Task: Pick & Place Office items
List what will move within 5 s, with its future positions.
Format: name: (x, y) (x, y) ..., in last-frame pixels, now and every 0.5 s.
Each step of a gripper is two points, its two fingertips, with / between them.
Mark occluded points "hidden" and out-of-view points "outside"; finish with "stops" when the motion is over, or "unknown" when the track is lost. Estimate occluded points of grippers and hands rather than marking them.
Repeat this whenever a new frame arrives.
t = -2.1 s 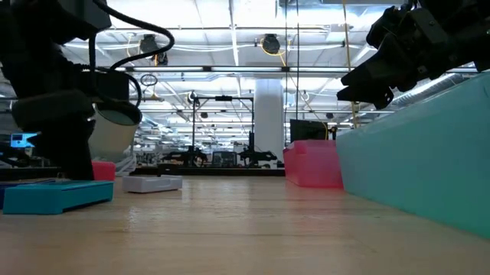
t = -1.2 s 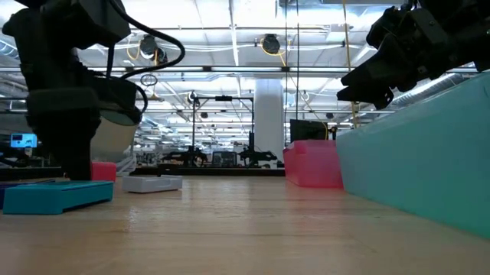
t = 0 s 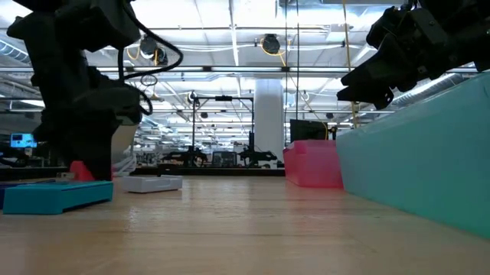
red power adapter: (91, 171) (184, 99) (242, 38) (264, 30) (269, 26) (270, 29) (268, 38) (268, 42) (287, 47) (332, 73) (343, 100)
robot's left gripper: (98, 189)/(110, 187) (194, 106)/(194, 107) (263, 29)/(264, 14) (278, 50)/(281, 19) (283, 52)/(286, 17) (285, 48)/(288, 11) (283, 50)/(286, 13) (287, 56)/(288, 2) (280, 48)/outside (274, 57)/(274, 24) (250, 96)/(254, 76)
robot's right gripper: (344, 78)/(339, 90) (331, 66)/(328, 82) (320, 38)/(310, 54) (303, 37)/(290, 31) (279, 52)/(270, 39) (282, 18)/(268, 11) (282, 32)/(272, 26) (283, 40)/(273, 35) (294, 29)/(283, 30) (336, 58)/(331, 61) (357, 95)/(356, 99)

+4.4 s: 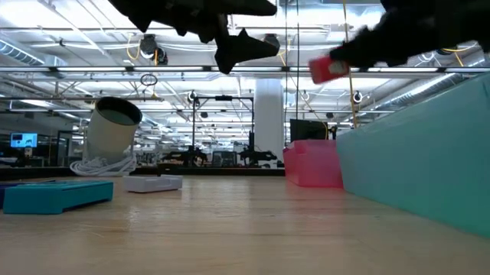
red power adapter: (329, 68) (341, 95) (353, 122) hidden hidden hidden hidden hidden hidden hidden hidden
black power adapter: (169, 170) (169, 170) (169, 170) (169, 170) (169, 170) (169, 170) (169, 170) (169, 170) (173, 170) (179, 170) (240, 92)
robot's left gripper: (276, 50)/(274, 13) (256, 94)/(261, 75) (219, 78)/(220, 56) (214, 72)/(216, 44) (214, 72)/(216, 45) (212, 79)/(215, 51) (167, 147)/(184, 130) (153, 170)/(174, 159) (166, 179)/(187, 171) (171, 178)/(181, 175) (231, 119)/(238, 104)
robot's right gripper: (330, 46)/(322, 50) (356, 93)/(355, 97) (360, 109)/(359, 112) (362, 133)/(361, 136) (359, 141)/(361, 143) (350, 98)/(347, 110) (353, 89)/(347, 100) (352, 89)/(347, 100) (352, 89)/(347, 100) (352, 89)/(347, 100) (352, 78)/(345, 89)

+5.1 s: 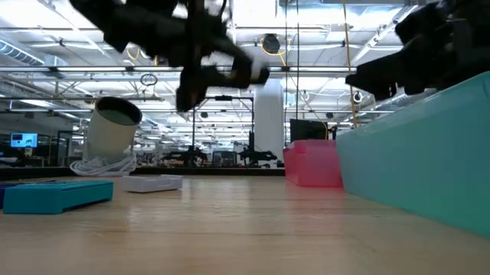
black power adapter: (254, 73) (264, 58) (274, 43) (283, 29) (284, 24) (286, 18) (287, 18) (310, 22) (324, 34) (329, 52) (333, 99)
robot's left gripper: (244, 92)/(249, 73) (267, 64)/(271, 38) (279, 50)/(281, 21) (281, 42)/(283, 12) (283, 35)/(285, 3) (285, 34)/(286, 2) (286, 38)/outside (227, 17)/outside (172, 39)/(152, 7) (132, 46)/(109, 18) (134, 66)/(125, 46)
robot's right gripper: (355, 70)/(346, 79) (335, 39)/(319, 40) (303, 32)/(290, 28) (301, 34)/(290, 29) (301, 32)/(291, 28) (298, 23)/(287, 21) (299, 23)/(290, 24) (311, 27)/(303, 34) (339, 30)/(332, 37) (335, 42)/(332, 51) (332, 86)/(334, 92)

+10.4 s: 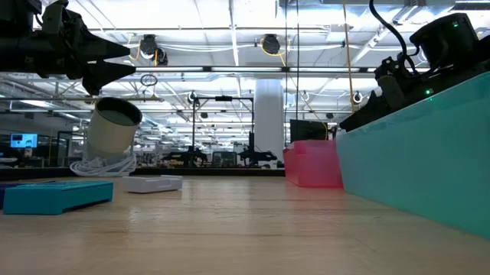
flat teal box: (58, 197) (58, 197) (58, 197) (58, 197) (58, 197) (58, 197) (58, 197) (67, 197) (104, 197) stops
flat dark blue box: (12, 194) (12, 194) (12, 194) (12, 194) (12, 194) (12, 194) (12, 194) (18, 194) (54, 193) (100, 189) (113, 187)
robot's left gripper: (135, 69)/(130, 52) (135, 69)/(130, 53) (136, 66)/(130, 48) (135, 65)/(130, 47) (135, 69)/(132, 47) (128, 60)/(114, 26) (73, 77)/(50, 40) outside (50, 194)/(34, 196) (111, 175)/(101, 171) (108, 187)/(109, 180)
robot's right gripper: (342, 119)/(346, 124) (338, 89)/(336, 99) (380, 14)/(360, 34) outside/(371, 16) outside/(371, 18) outside/(371, 19) (395, 3)/(370, 23) stops

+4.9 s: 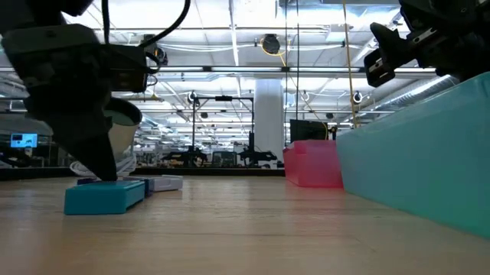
flat dark blue box: (115, 188) (107, 186) (106, 184) (102, 180) (110, 172) (161, 102) (191, 60) hidden hidden hidden hidden
robot's left gripper: (105, 187)/(103, 182) (115, 171)/(109, 161) (122, 151)/(111, 152) (121, 186)/(104, 197) (95, 197)/(77, 206) (112, 185)/(101, 191) outside outside outside outside outside
robot's right gripper: (394, 3)/(370, 24) (394, 4)/(370, 24) (394, 8)/(370, 28) (394, 8)/(370, 28) (394, 9)/(369, 29) (393, 9)/(369, 29) outside/(362, 13) outside/(317, 9) outside outside outside

